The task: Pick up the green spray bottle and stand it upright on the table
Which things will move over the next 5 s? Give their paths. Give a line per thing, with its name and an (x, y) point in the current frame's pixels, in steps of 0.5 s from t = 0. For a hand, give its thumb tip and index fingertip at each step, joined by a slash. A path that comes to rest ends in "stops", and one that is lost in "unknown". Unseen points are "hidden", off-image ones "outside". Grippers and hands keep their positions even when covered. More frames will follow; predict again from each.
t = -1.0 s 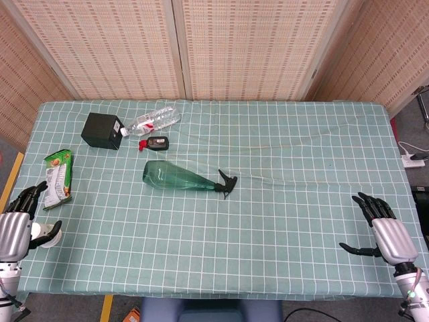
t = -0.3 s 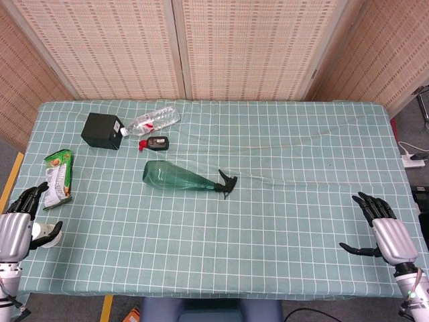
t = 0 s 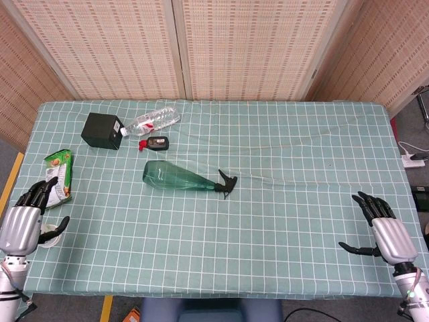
green spray bottle: (182, 179) (182, 179) (182, 179) (182, 179) (182, 179) (182, 179) (182, 179) (182, 179) (182, 179) (179, 176) (173, 176)
left robot hand: (68, 217)/(57, 178) (122, 205)/(129, 168) (180, 203)/(198, 172) (193, 197)/(209, 168) (205, 192)/(220, 165) (208, 191)/(218, 166) (208, 191)/(219, 170) (208, 191)/(217, 174) (210, 191)/(218, 174) (204, 187)/(213, 170) (200, 186)/(207, 172)

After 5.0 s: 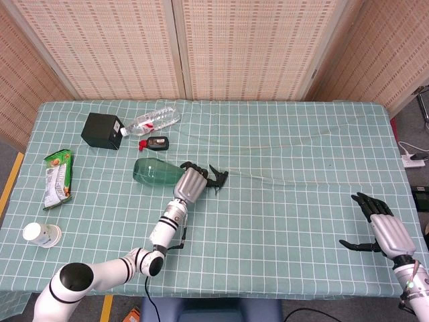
green spray bottle: (173, 176) (172, 172) (157, 162) (139, 154) (135, 154) (127, 158) (122, 157) (118, 163) stops
left robot hand: (200, 186)/(207, 172) (198, 184)/(205, 168) (176, 173)/(181, 152) (146, 165)/(142, 140) (138, 158)/(122, 135) (127, 156)/(110, 140) (121, 158)/(103, 141) (119, 164)/(100, 147) (120, 168)/(100, 147) (119, 169)/(94, 143) (110, 172)/(86, 138)

